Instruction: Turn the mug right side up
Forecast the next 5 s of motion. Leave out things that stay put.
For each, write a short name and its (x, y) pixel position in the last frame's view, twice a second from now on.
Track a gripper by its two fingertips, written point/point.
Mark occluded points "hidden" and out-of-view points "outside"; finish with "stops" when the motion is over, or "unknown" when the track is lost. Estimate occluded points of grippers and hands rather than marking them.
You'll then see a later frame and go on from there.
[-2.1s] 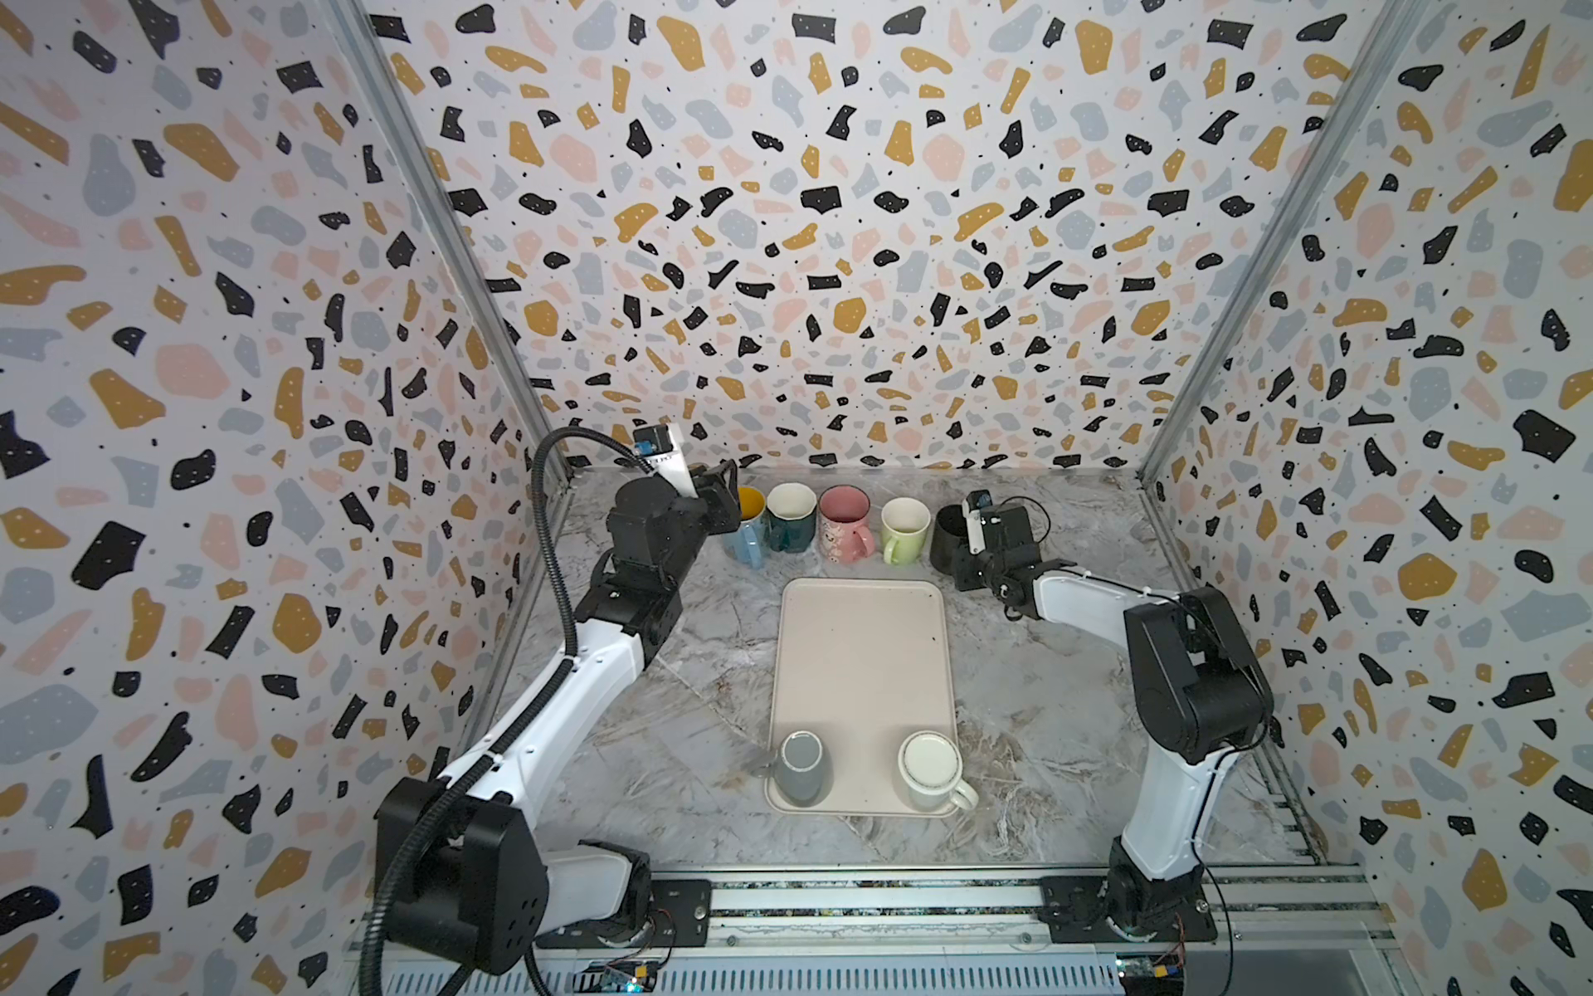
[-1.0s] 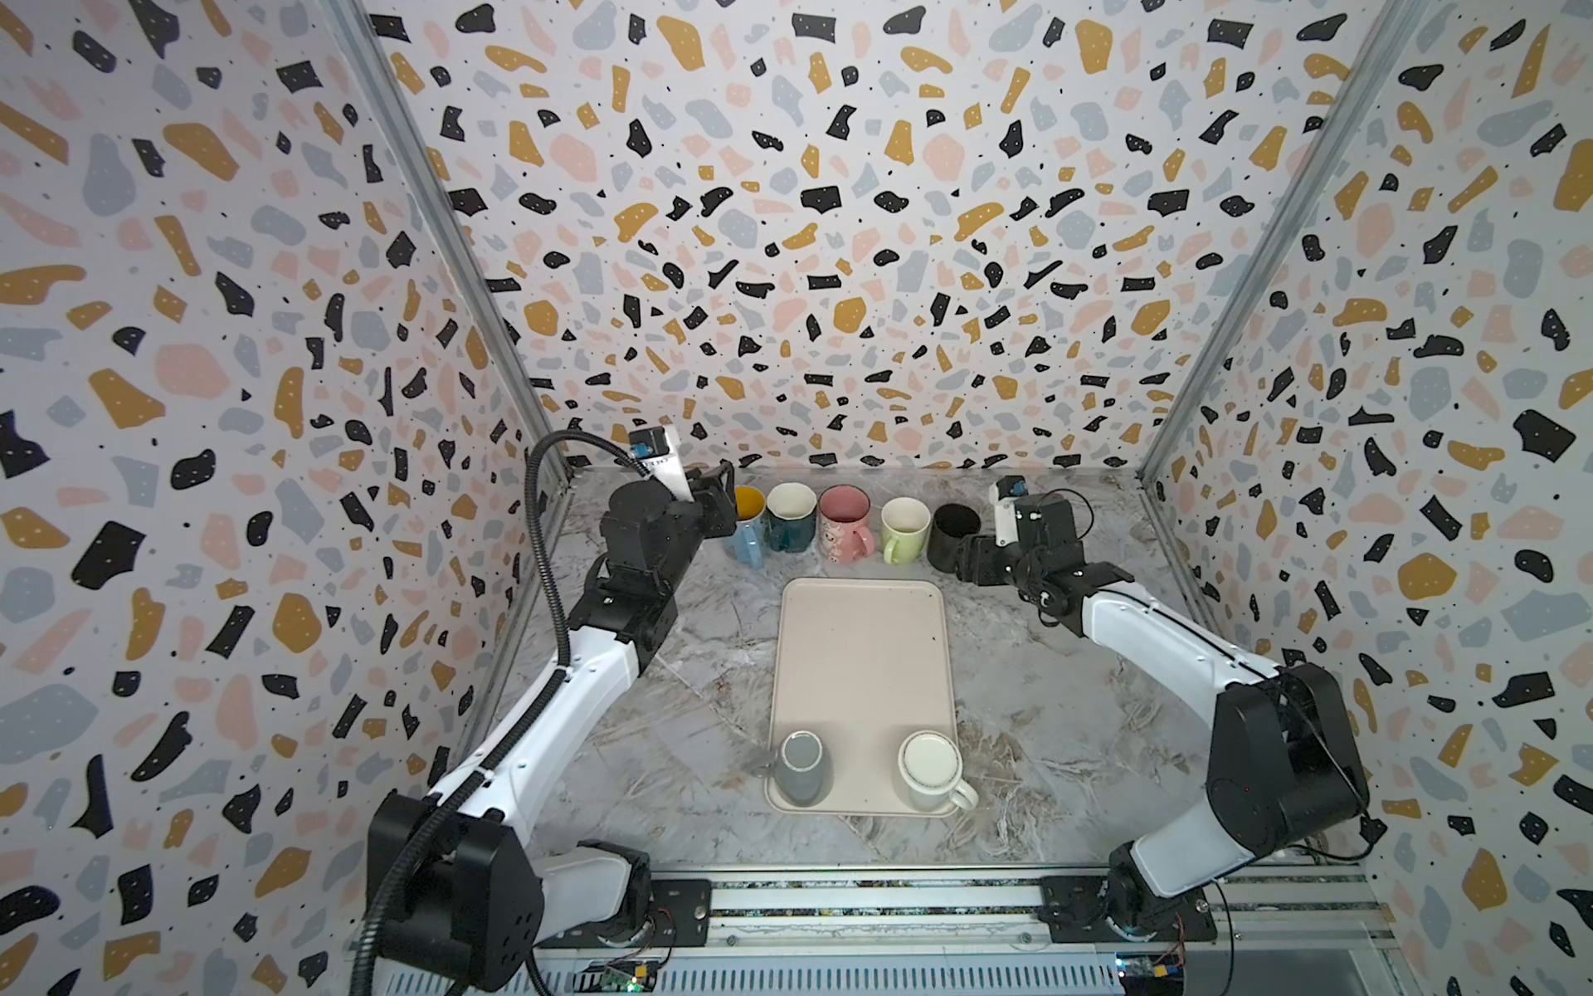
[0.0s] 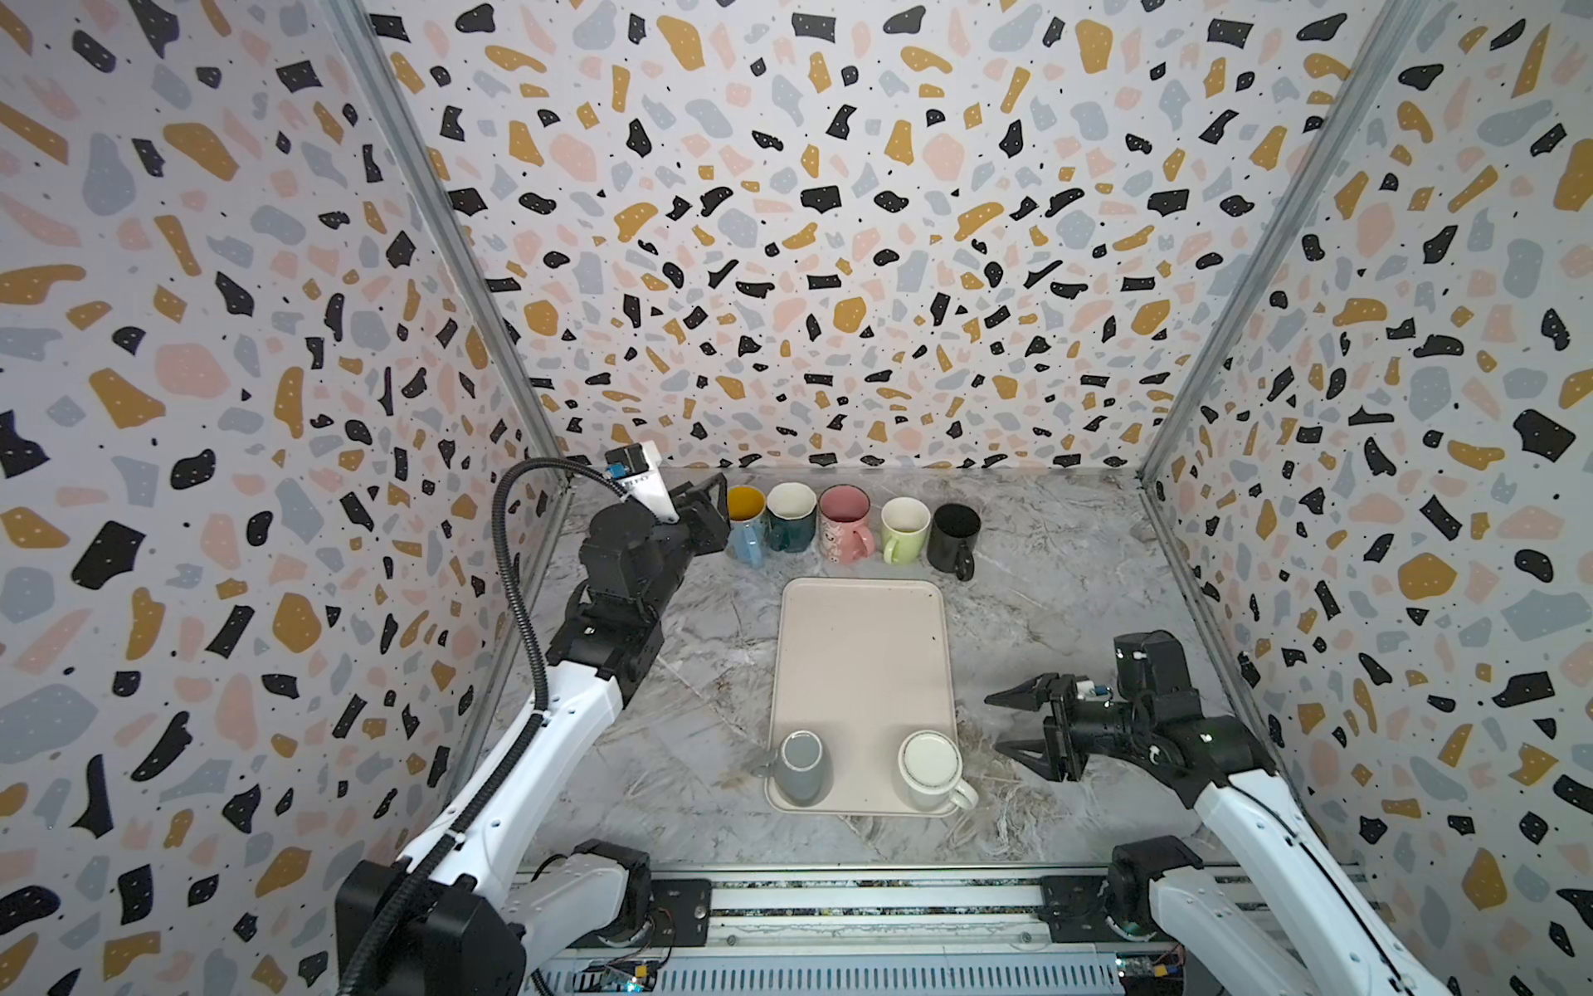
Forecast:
white mug with red interior: (931, 769) (931, 769) (931, 769) (926, 768) (917, 764) (913, 760) (911, 756) (909, 751) (904, 705) (896, 622) (887, 605)
robot's left gripper: (692, 485)/(721, 478) (694, 496)/(722, 487) (691, 496)/(719, 487) (690, 501)/(719, 492) (687, 501)/(718, 492) (686, 502)/(716, 492) (684, 506)/(715, 496) (683, 509)/(714, 499) (685, 508)/(716, 498) (702, 478)/(732, 470) (751, 468)/(773, 466)
robot's right gripper: (987, 701)/(996, 746) (974, 760)/(985, 809) (973, 768)/(980, 809) (960, 769)/(967, 808) (955, 758)/(959, 791) (948, 752)/(952, 786) (942, 751)/(945, 775) (937, 747)/(938, 757) (928, 668)/(930, 677) (910, 594)/(914, 598) (893, 608)/(900, 606)

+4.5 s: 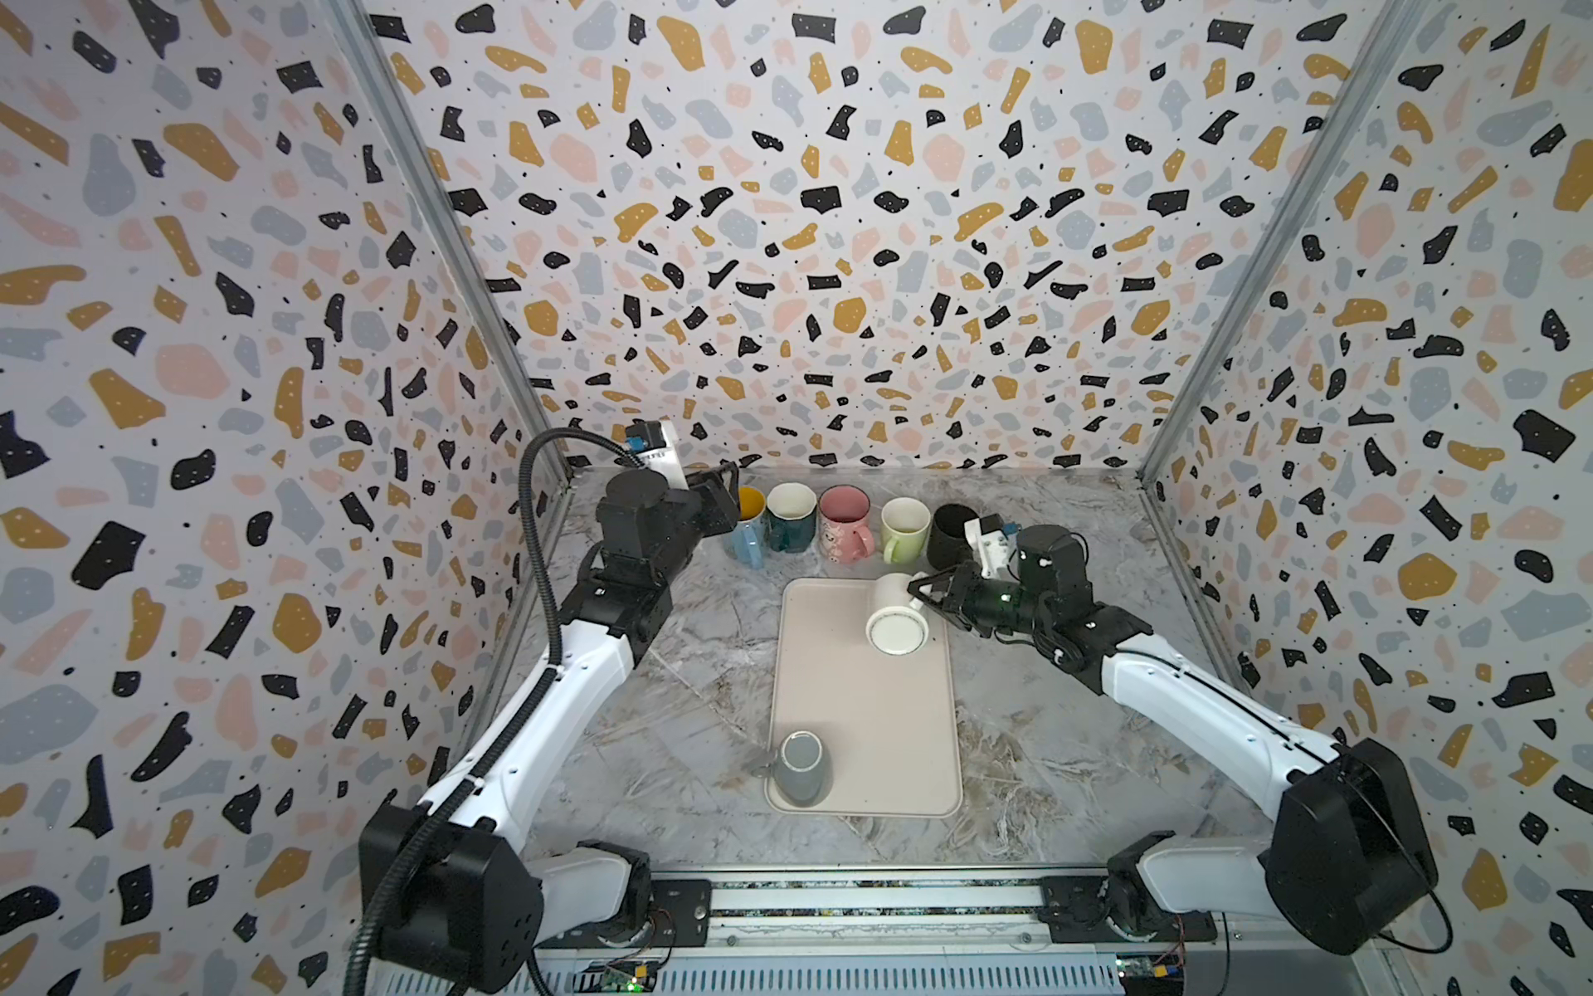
white mug with red interior: (896, 615) (886, 604) (881, 591) (891, 572) (888, 570) (887, 567) (886, 566) (886, 567) (899, 577) (900, 574) (890, 566)
robot's left gripper: (705, 474)/(734, 467) (757, 470)/(777, 468) (823, 525)/(839, 530) (839, 580)/(858, 588) (845, 579)/(865, 586) (851, 576)/(870, 582) (854, 582)/(872, 586) (857, 589)/(871, 591) (863, 601)/(867, 601) (863, 593)/(868, 594) (855, 581)/(860, 582)
robot's right gripper: (909, 589)/(913, 593) (890, 611)/(897, 608) (876, 604)/(883, 596) (874, 600)/(880, 591) (866, 607)/(872, 597) (863, 607)/(869, 597) (856, 605)/(862, 596) (855, 604)/(860, 596) (854, 615)/(859, 606) (858, 609)/(862, 601) (861, 606)/(871, 591)

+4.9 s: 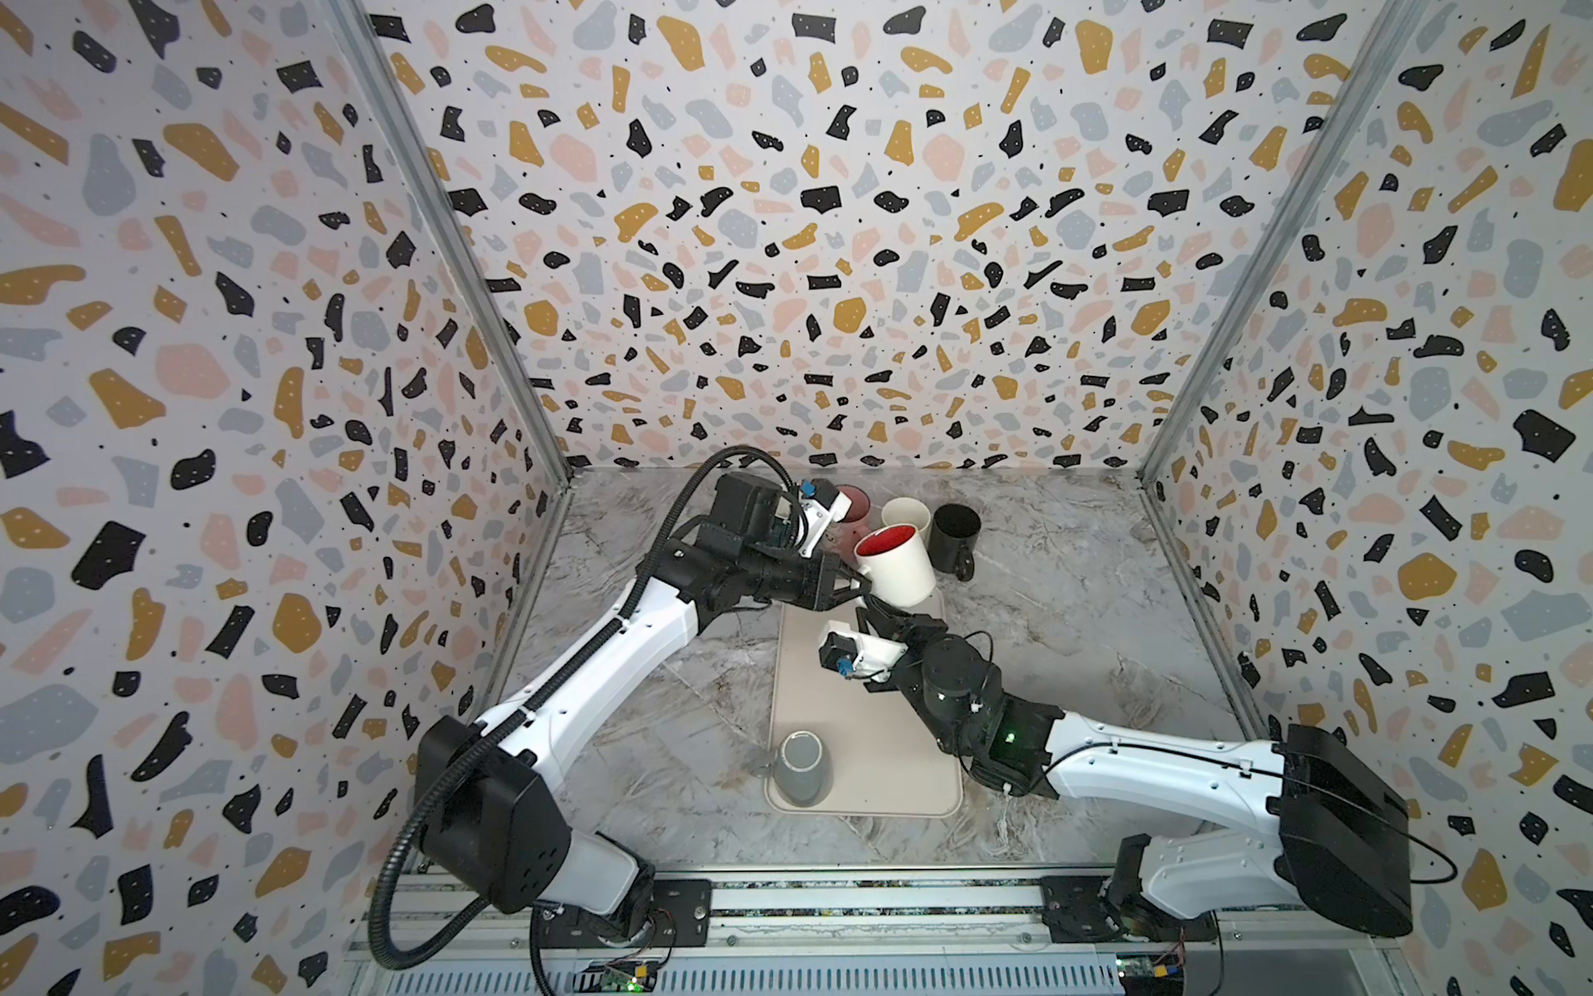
white mug with red interior: (896, 565) (866, 570) (854, 573) (816, 573) (776, 584) (756, 590) (739, 596) stops
robot's left gripper: (862, 585)/(867, 586) (845, 587)/(851, 587) (837, 589)/(842, 590) (803, 596)/(810, 596) (764, 605)/(771, 605) (737, 619)/(743, 619) stops
robot's right gripper: (860, 607)/(868, 595) (869, 598)/(883, 581) (890, 596)/(905, 580) (901, 599)/(917, 584) (904, 597)/(920, 583) (908, 595)/(924, 581) stops

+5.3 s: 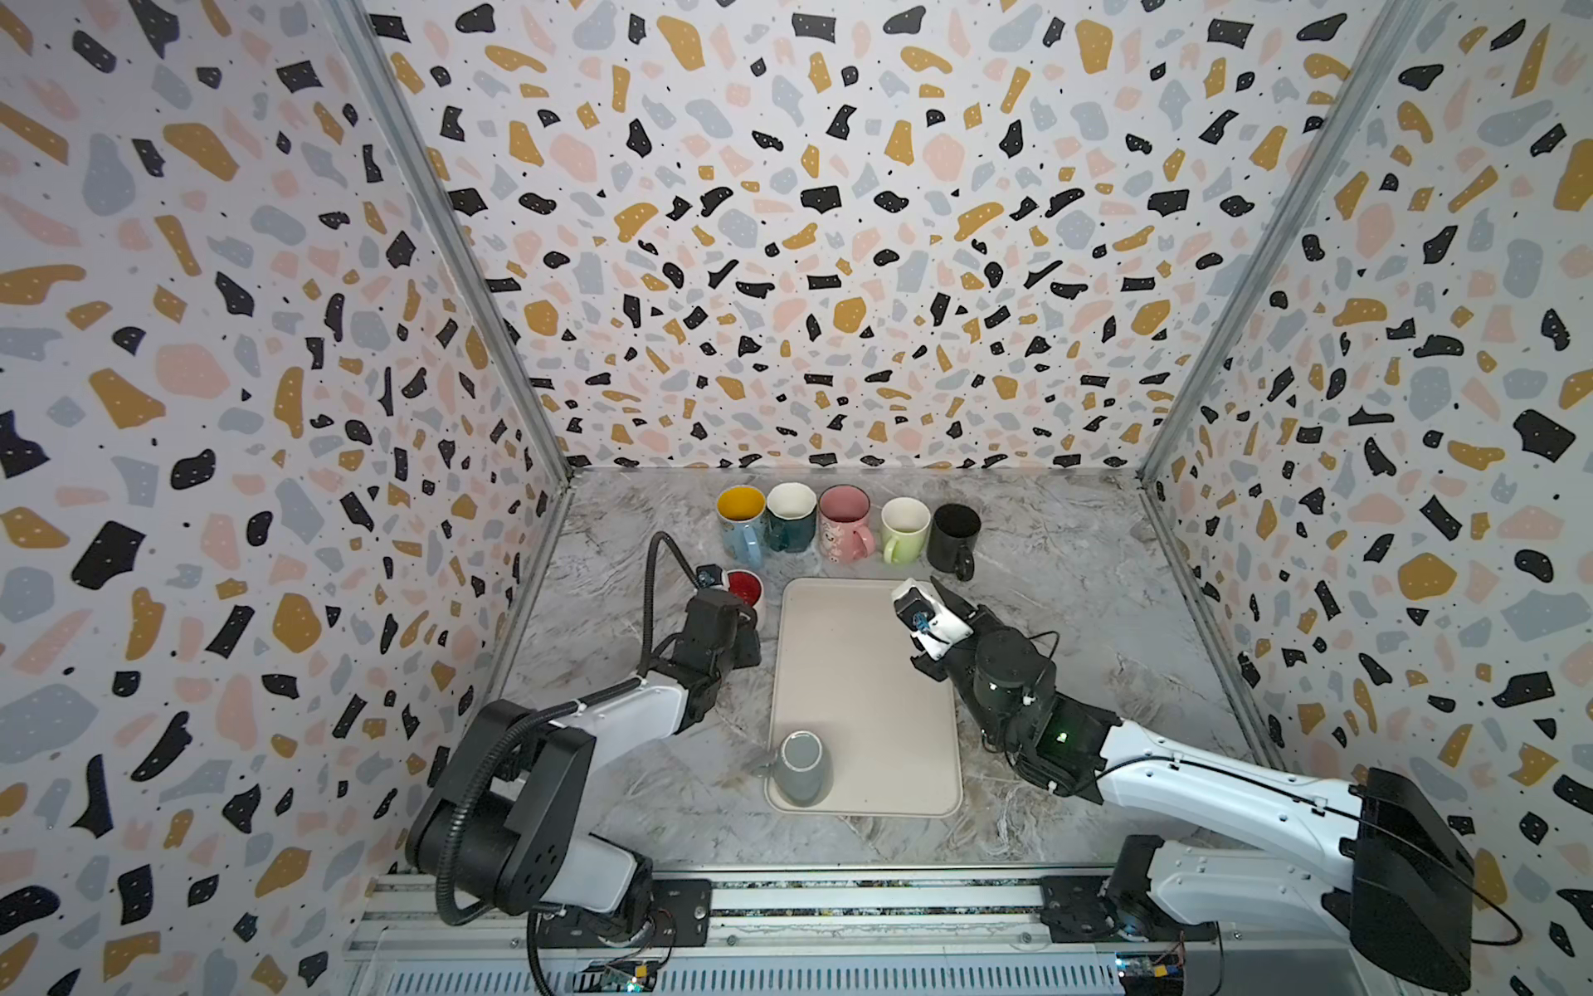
robot's left gripper: (729, 628)/(742, 626) (722, 627)/(740, 625) (732, 595)/(751, 591) (751, 669)/(764, 654) (741, 724)/(751, 702) (737, 747)/(750, 719) (756, 766)/(770, 737) (767, 773)/(778, 742) (778, 761)/(786, 735) (787, 752)/(791, 740) (809, 718)/(811, 714)

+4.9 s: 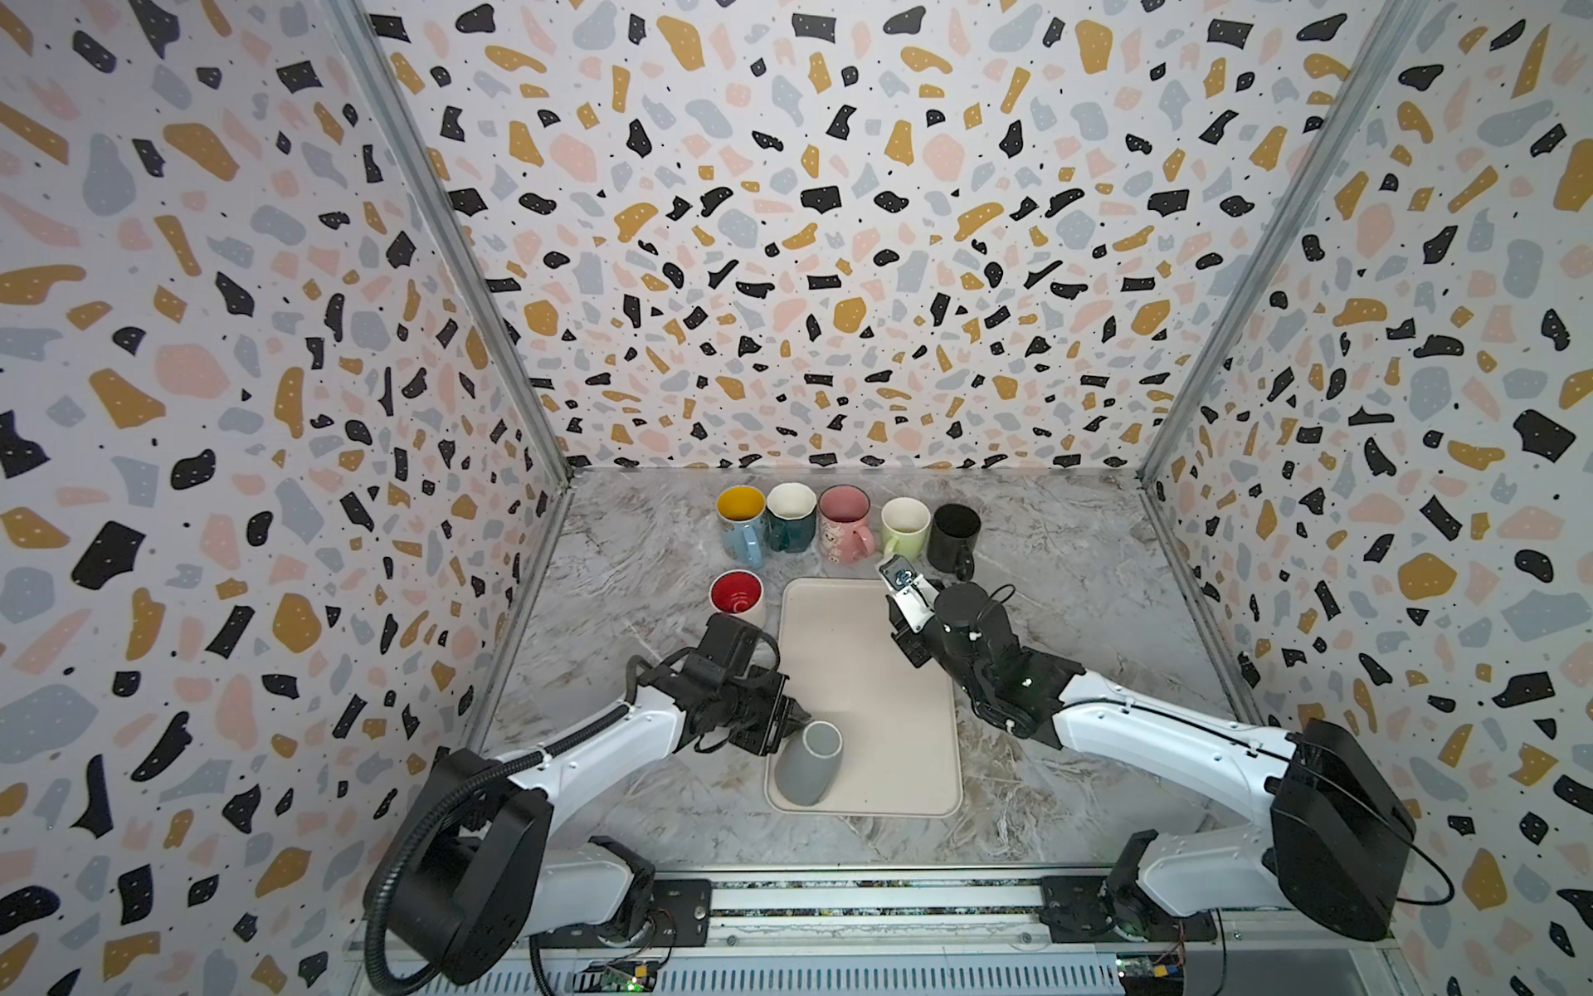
grey mug: (809, 762) (812, 713) (806, 652) (787, 565) (774, 570) (783, 565) (798, 565) (797, 569) (811, 569) (855, 563) (915, 568)
robot's left gripper: (806, 722)/(807, 718) (834, 668)/(835, 667) (834, 613)/(835, 612) (811, 555)/(812, 555) (816, 575)/(817, 575) (833, 575)/(834, 576) (848, 585)/(849, 586) (852, 589)/(853, 590) (841, 587)/(847, 592) (827, 570)/(848, 586) (808, 538)/(835, 552)
robot's right gripper: (891, 596)/(911, 581) (899, 597)/(918, 582) (905, 595)/(925, 580) (890, 564)/(911, 549) (857, 553)/(883, 529) (833, 574)/(857, 547) (829, 584)/(849, 560) (828, 581)/(838, 572) (828, 582)/(833, 577) (867, 582)/(872, 579) (930, 573)/(938, 570)

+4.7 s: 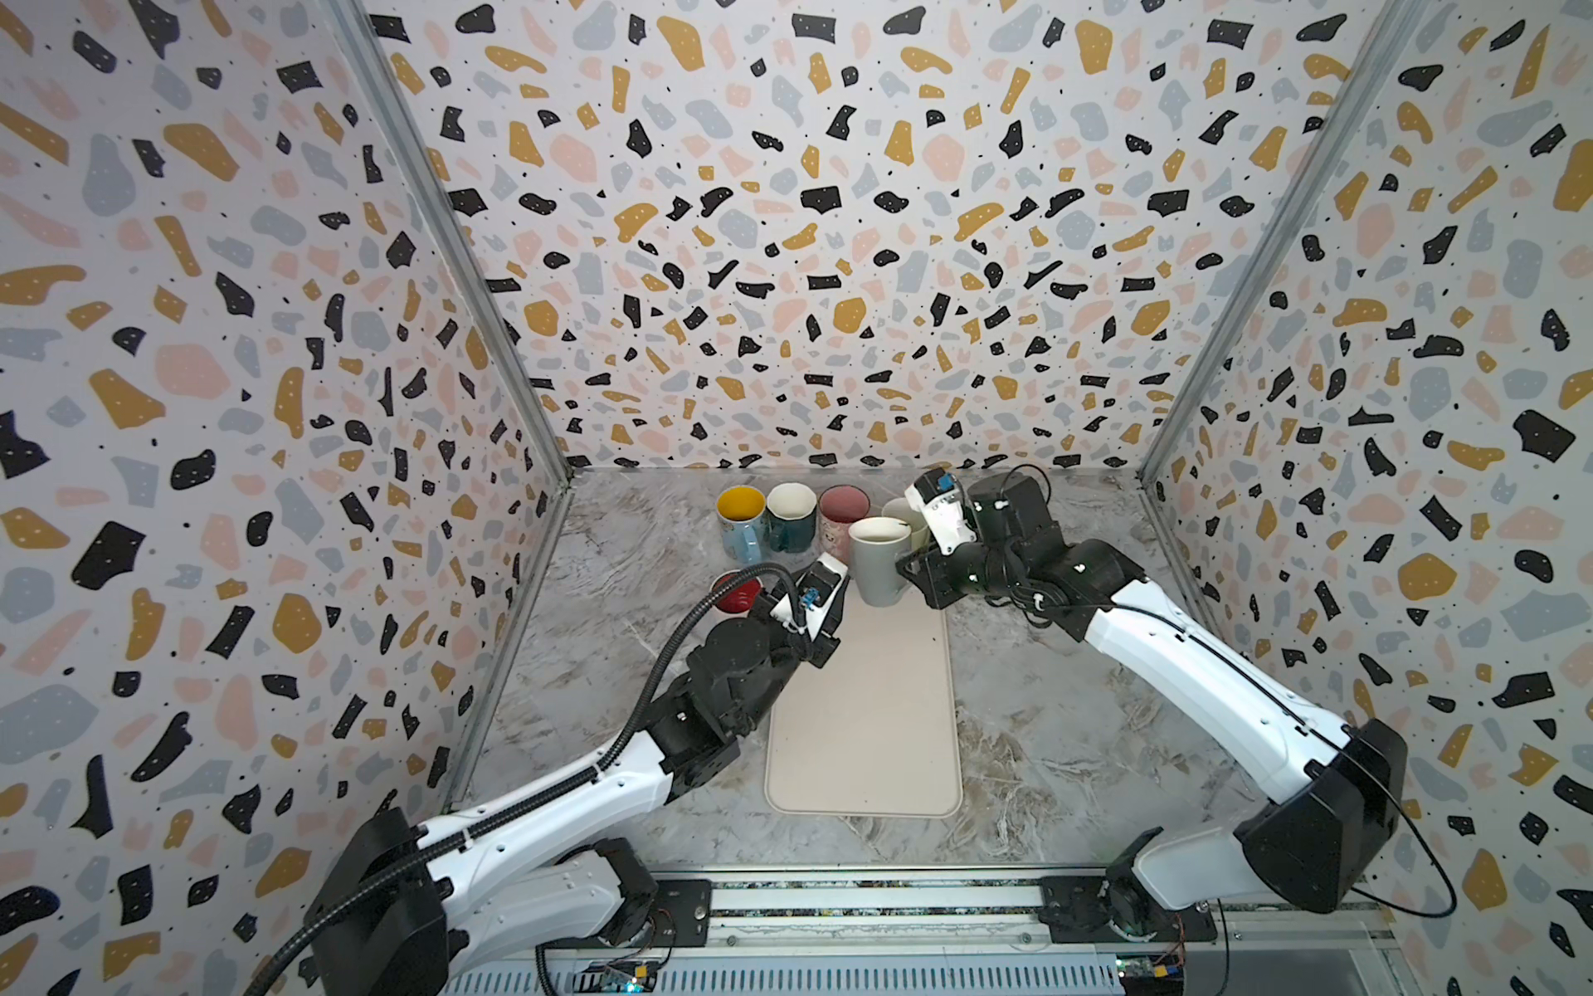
grey mug: (879, 560) (938, 573) (984, 587) (999, 594) (994, 600) (989, 605) (984, 608) stops
robot's left gripper: (821, 561)/(845, 577) (790, 526)/(818, 537) (763, 522)/(788, 526) (750, 522)/(774, 522) stops
robot's right gripper: (896, 568)/(903, 564) (953, 582)/(960, 580) (999, 600)/(1007, 599) (1007, 612)/(1015, 611) (997, 611)/(1005, 611) (994, 621)/(1002, 621) (988, 626)/(996, 626) (979, 625)/(987, 625) (978, 627)/(985, 627) stops

